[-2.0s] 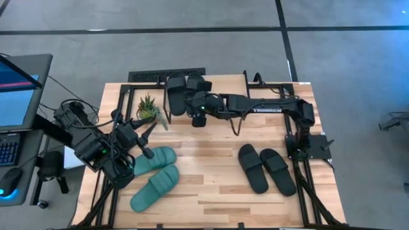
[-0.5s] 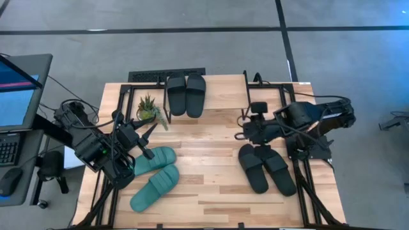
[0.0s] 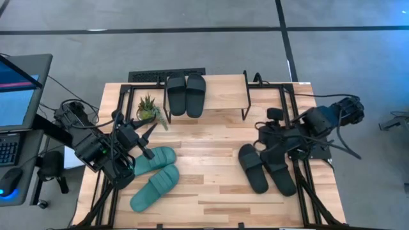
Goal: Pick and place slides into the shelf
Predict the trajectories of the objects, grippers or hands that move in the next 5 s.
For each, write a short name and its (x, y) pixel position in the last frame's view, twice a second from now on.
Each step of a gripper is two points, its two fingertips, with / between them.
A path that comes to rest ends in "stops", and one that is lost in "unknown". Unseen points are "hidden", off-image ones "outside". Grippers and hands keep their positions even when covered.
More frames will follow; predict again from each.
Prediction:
green slide sandal: (152, 161) (152, 161) (152, 161) (152, 161) (152, 161) (152, 161) (153, 160) (160, 158) (172, 152) (183, 141) (184, 137)
robot's left gripper: (154, 118)/(158, 122) (154, 118)/(158, 122) (156, 134)/(158, 139) (145, 152)/(145, 156) (146, 162)/(146, 166) (148, 159)/(148, 163) (150, 157)/(150, 161) (157, 155)/(157, 156) (170, 144)/(170, 144) (177, 128)/(177, 128) (183, 130)/(183, 130)
robot's right gripper: (260, 141)/(260, 134) (258, 148)/(258, 142) (249, 157)/(249, 151) (253, 151)/(252, 145) (257, 141)/(257, 135) stops

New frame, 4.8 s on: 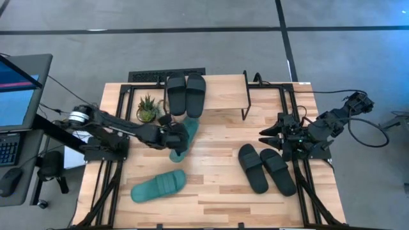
green slide sandal: (185, 138) (184, 136) (184, 133) (183, 133) (183, 133) (183, 133) (183, 133) (183, 133) (184, 132) stops
robot's left gripper: (181, 129)/(181, 129) (179, 127)/(179, 127) (179, 124)/(179, 124) (180, 125)/(180, 126) (179, 125)/(181, 127) (180, 128)/(182, 133) (184, 151)/(183, 154) (185, 154)/(184, 158) (186, 153)/(185, 156) (182, 154)/(182, 158) (187, 146)/(187, 150)

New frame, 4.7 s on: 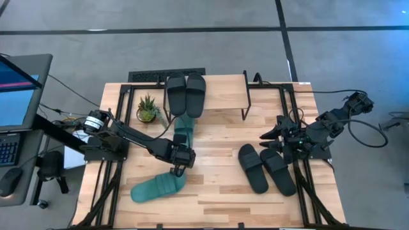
green slide sandal: (184, 131) (185, 128) (185, 125) (185, 122) (185, 121) (184, 116) stops
robot's left gripper: (185, 153)/(184, 156) (188, 142)/(189, 146) (187, 141)/(188, 144) (184, 136)/(184, 139) (183, 136)/(184, 137) (185, 134)/(185, 135) (185, 129)/(185, 130) (183, 131)/(183, 133) (184, 132)/(184, 133) (184, 131)/(184, 135) (184, 132)/(184, 137)

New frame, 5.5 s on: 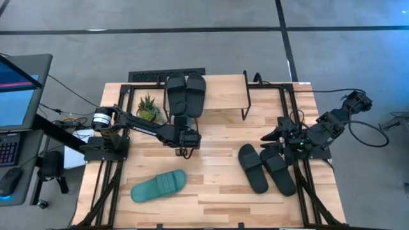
green slide sandal: (158, 186) (158, 186) (158, 186) (158, 186) (158, 186) (158, 186) (158, 186) (163, 182) (168, 177) (174, 172) (191, 162)
robot's left gripper: (184, 131)/(185, 136) (182, 129)/(182, 134) (166, 136)/(167, 142) (153, 155)/(152, 162) (148, 173)/(146, 179) (158, 183)/(155, 187) (160, 183)/(158, 186) (160, 181)/(158, 184) (163, 181)/(161, 184) (174, 167)/(173, 167) (188, 152)/(188, 152)
robot's right gripper: (261, 145)/(260, 140) (261, 146)/(260, 140) (260, 146)/(259, 141) (249, 149)/(249, 144) (239, 154)/(240, 149) (239, 160)/(240, 155) (242, 167)/(242, 161) (243, 168)/(242, 163) (242, 168)/(242, 162) (243, 169)/(243, 164) (246, 172)/(246, 166)

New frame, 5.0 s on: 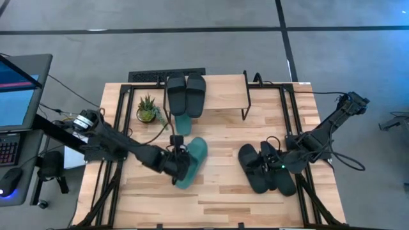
green slide sandal: (191, 162) (198, 154) (202, 157) (204, 154) (205, 151) stops
robot's left gripper: (188, 152)/(188, 152) (195, 143)/(195, 143) (202, 149)/(202, 149) (202, 141)/(202, 141) (202, 141)/(203, 145) (200, 142)/(200, 148) (180, 134)/(182, 140) (161, 132)/(163, 138) stops
robot's right gripper: (246, 172)/(246, 166) (247, 172)/(247, 166) (248, 172)/(248, 166) (251, 174)/(250, 168) (252, 174)/(252, 168) (244, 167)/(245, 161) (232, 162)/(234, 157) (216, 174)/(216, 168) (207, 172)/(208, 167) (209, 151)/(210, 147) (209, 149)/(210, 142)

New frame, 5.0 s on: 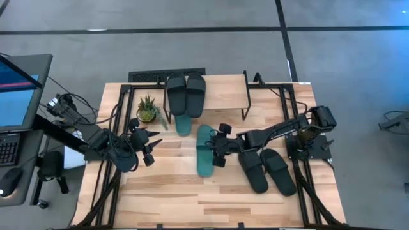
green slide sandal: (206, 150) (206, 150) (206, 149) (204, 146) (203, 136) (203, 131) (201, 128) (203, 130) stops
robot's right gripper: (209, 149)/(210, 142) (208, 150)/(209, 142) (207, 146)/(208, 140) (206, 138)/(207, 137) (205, 128)/(205, 128) (205, 121)/(205, 121) (203, 119)/(203, 119) (203, 121)/(204, 120) (201, 126)/(201, 124) (204, 140)/(205, 138) (199, 158)/(199, 156)

